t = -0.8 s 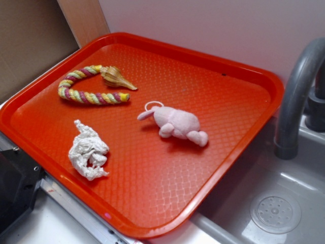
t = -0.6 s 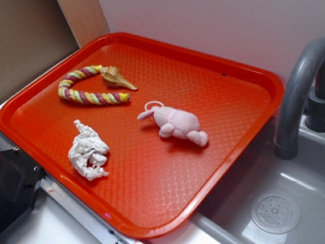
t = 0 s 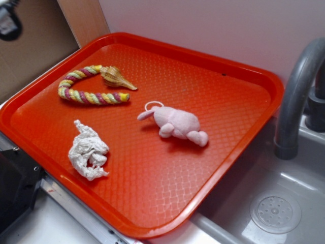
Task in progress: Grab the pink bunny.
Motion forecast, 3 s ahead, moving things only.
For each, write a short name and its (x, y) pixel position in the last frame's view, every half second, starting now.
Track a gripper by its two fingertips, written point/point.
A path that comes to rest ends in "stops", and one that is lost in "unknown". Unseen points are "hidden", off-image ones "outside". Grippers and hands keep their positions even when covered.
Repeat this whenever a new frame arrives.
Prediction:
pink plush bunny: (175, 124) (175, 124) (175, 124) (175, 124) (177, 124) (159, 103) (111, 52)
robot's right gripper: (14, 6)/(26, 25) (113, 16)/(107, 45) (181, 69)/(157, 100) (197, 107)/(170, 137) (196, 121)/(176, 150) (186, 125)/(174, 149) (118, 50)/(120, 70)

